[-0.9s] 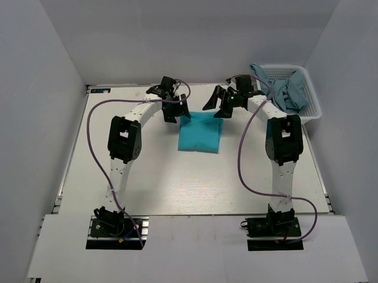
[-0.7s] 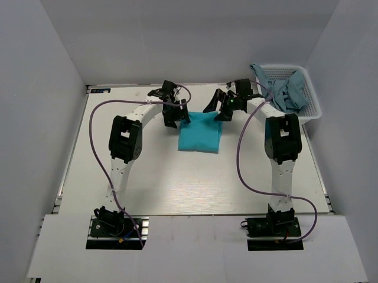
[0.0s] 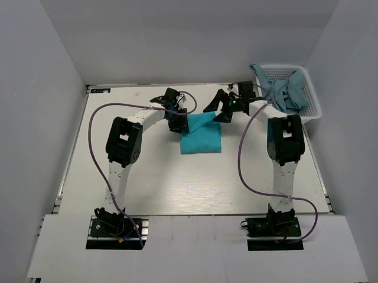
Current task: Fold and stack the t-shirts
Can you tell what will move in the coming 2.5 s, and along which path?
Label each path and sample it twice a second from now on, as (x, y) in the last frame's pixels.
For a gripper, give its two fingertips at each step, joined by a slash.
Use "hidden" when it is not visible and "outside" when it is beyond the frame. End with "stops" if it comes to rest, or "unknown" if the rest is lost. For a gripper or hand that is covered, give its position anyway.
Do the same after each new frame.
folded turquoise t-shirt: (201, 134) (174, 127) (145, 120) (114, 105) stops
robot's left gripper: (182, 133)/(189, 132) (178, 130)/(178, 130) (128, 117)/(128, 117) (102, 95)/(102, 95) (86, 95)/(104, 97) (101, 92)/(121, 86)
robot's right gripper: (204, 111)/(213, 119) (217, 98)/(226, 103) (223, 109)/(233, 117) (224, 108)/(234, 117) (223, 108)/(233, 118) (229, 116)/(242, 123)

